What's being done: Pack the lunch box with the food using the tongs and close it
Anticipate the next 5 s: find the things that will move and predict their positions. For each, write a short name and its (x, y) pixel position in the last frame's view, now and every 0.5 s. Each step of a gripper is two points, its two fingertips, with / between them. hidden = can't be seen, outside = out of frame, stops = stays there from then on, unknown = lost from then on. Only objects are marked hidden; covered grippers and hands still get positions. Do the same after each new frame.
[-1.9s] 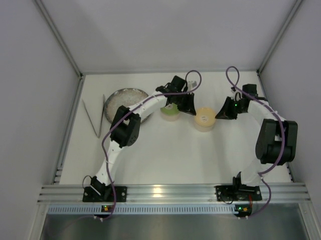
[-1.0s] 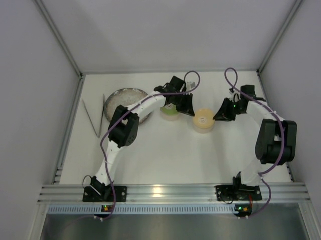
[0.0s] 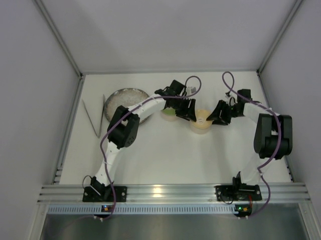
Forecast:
robot's left gripper: (190, 120)/(196, 121) (189, 120)/(197, 124) (191, 114)/(196, 125) (196, 111)/(194, 126) (190, 120)/(185, 135) (186, 114)/(188, 128) (190, 117)/(192, 131) (191, 117)/(192, 131) (192, 118)/(193, 131) (192, 118)/(194, 131) (189, 119)/(193, 130)

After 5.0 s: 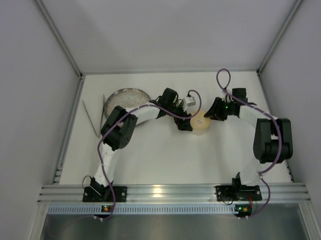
round container with yellow lid: (200, 123) (198, 124) (198, 125) (196, 125) (195, 126) (192, 127) (190, 127) stops
robot's left gripper: (189, 119)/(193, 130) (190, 110)/(194, 120) (184, 114)/(192, 119) (184, 120)/(189, 121) (185, 121)/(186, 121) (183, 120)/(183, 120) (181, 119)/(181, 119) (180, 119)/(181, 119) (173, 112)/(179, 113) (169, 108)/(175, 110) (167, 108)/(173, 109)
robot's right gripper: (205, 116)/(209, 118) (204, 119)/(208, 120) (204, 120)/(208, 122) (204, 121)/(207, 123) (204, 122)/(206, 123) (202, 124)/(203, 125) (200, 125)/(201, 125) (201, 114)/(205, 114) (193, 117)/(193, 116) (196, 123)/(197, 122) (196, 122)/(197, 122)

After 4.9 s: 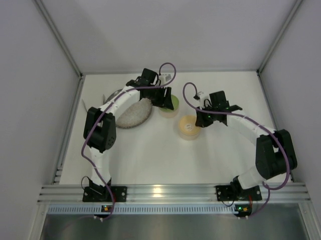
round container with yellow lid: (190, 127) (190, 127) (190, 127) (191, 127) (191, 127) (191, 126) (191, 122) (191, 118) (191, 115) (191, 112) (190, 107)
robot's left gripper: (167, 108)/(173, 109) (161, 102)/(168, 104) (166, 118)/(166, 131) (178, 120)/(177, 135) (181, 119)/(181, 134) (184, 121)/(185, 135) (184, 117)/(187, 130) (183, 115)/(187, 128) (183, 111)/(187, 124) (184, 109)/(189, 122) (184, 106)/(189, 119)
robot's right gripper: (196, 125)/(196, 124) (194, 115)/(201, 114) (202, 119)/(210, 123) (201, 118)/(209, 123) (197, 124)/(205, 130) (195, 126)/(201, 131) (196, 121)/(200, 125) (195, 118)/(200, 121) (196, 114)/(201, 117) (197, 111)/(202, 114) (196, 108)/(202, 111)

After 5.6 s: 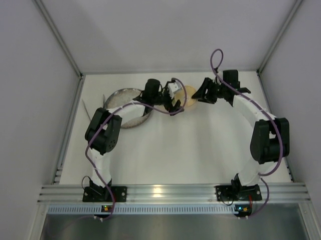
round container with yellow lid: (186, 98) (177, 94) (169, 90) (167, 92) stops
robot's left gripper: (179, 97)/(185, 110) (169, 93)/(176, 104) (160, 88)/(168, 100) (158, 91)/(166, 103) (158, 92)/(166, 103) (158, 92)/(167, 103) (158, 92)/(166, 103) (158, 91)/(165, 103) (158, 91)/(164, 104) stops
robot's right gripper: (191, 97)/(197, 100) (182, 95)/(187, 98) (173, 91)/(178, 94) (170, 94)/(176, 97) (170, 95)/(176, 98) (169, 97)/(176, 100) (167, 99)/(174, 102) stops

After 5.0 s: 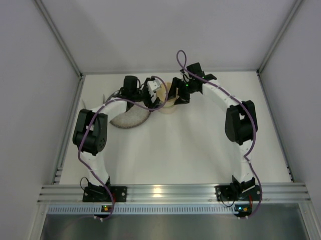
robot's left gripper: (157, 92)/(163, 106) (157, 94)/(162, 107) (156, 93)/(161, 107) (156, 93)/(161, 108) (157, 94)/(161, 109) (157, 95)/(161, 109) (157, 95)/(160, 110) (157, 95)/(160, 110) (154, 94)/(158, 109) (140, 88)/(147, 101) (110, 92)/(126, 96)
robot's right gripper: (165, 100)/(173, 104) (165, 100)/(173, 104) (164, 100)/(173, 104) (164, 100)/(173, 103) (165, 97)/(174, 100) (165, 99)/(175, 102) (165, 100)/(175, 102) (166, 100)/(176, 102) (167, 98)/(177, 100) (186, 89)/(199, 93) (215, 92)/(231, 97)

